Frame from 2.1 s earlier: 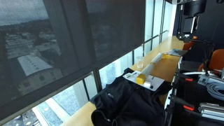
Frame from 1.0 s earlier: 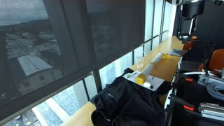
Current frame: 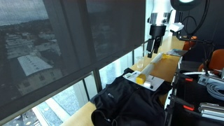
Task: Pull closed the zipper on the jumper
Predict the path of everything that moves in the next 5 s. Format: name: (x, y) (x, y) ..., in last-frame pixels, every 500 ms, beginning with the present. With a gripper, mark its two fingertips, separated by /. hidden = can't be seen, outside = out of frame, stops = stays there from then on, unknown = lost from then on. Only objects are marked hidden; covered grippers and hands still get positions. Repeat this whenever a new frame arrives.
gripper: (155, 53)/(150, 57) (142, 62)/(136, 66) (140, 72)/(134, 77) (140, 79)/(135, 84) (139, 82)/(135, 89) (138, 83)/(135, 90) (138, 84)/(134, 90) (138, 84)/(134, 91) (137, 87)/(136, 90) (137, 88)/(137, 89) (136, 88)/(135, 88)

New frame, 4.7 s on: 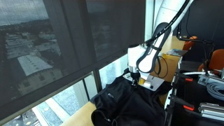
black zipper pull: (136, 89) (135, 89) (132, 91) (128, 94) (125, 97) (121, 101) (117, 107) (114, 113) hidden hidden hidden
gripper: (137, 88)/(136, 89) (134, 88)/(134, 89) (132, 90)/(132, 91) (129, 93)/(129, 94) (126, 96)/(126, 97) (123, 99)/(122, 100) (120, 104)/(120, 105) (116, 108)/(116, 110) (111, 115)/(111, 117) (106, 120)/(105, 122) (107, 122)/(106, 124)

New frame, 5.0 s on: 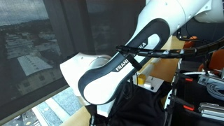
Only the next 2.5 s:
gripper: (107, 122)/(106, 124) (111, 120)/(110, 121) (116, 112)/(115, 115) (123, 99)/(119, 108) (133, 77)/(128, 86) (140, 54)/(136, 60)

